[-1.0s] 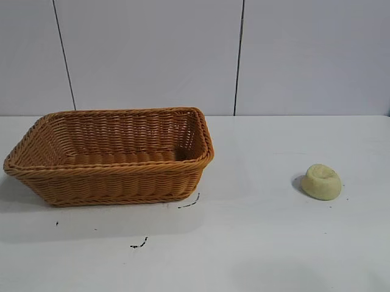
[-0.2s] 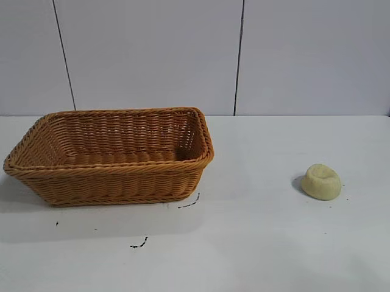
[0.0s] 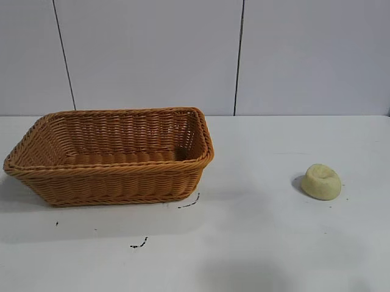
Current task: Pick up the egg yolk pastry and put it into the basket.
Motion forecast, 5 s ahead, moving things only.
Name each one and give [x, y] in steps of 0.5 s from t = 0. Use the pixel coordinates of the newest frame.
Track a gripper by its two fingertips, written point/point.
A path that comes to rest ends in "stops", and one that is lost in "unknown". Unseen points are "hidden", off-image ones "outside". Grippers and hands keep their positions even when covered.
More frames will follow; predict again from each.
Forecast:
pale yellow egg yolk pastry: [321, 182] [321, 182] [321, 182] [321, 182] [321, 182] [323, 182] [331, 150] [325, 71] [241, 53] [140, 109] [129, 157]
robot's right gripper: outside outside [349, 115]/[387, 114] [316, 150]/[350, 148] [305, 183]/[337, 182] [311, 188]/[327, 187] [321, 155]/[329, 155] [315, 75]/[323, 76] [229, 59]/[237, 58] [128, 117]/[137, 115] [120, 161]/[130, 158]

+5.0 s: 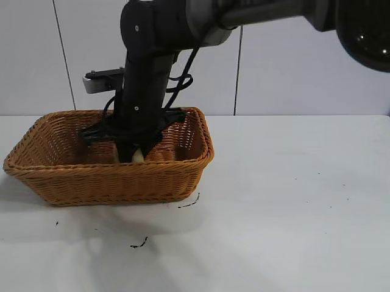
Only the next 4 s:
robot's right gripper: [121, 160]/[130, 158] [105, 144]/[140, 135] [104, 70]/[142, 66] [218, 57]/[248, 56] [296, 50]/[327, 53] [333, 52]/[370, 54] outside outside outside

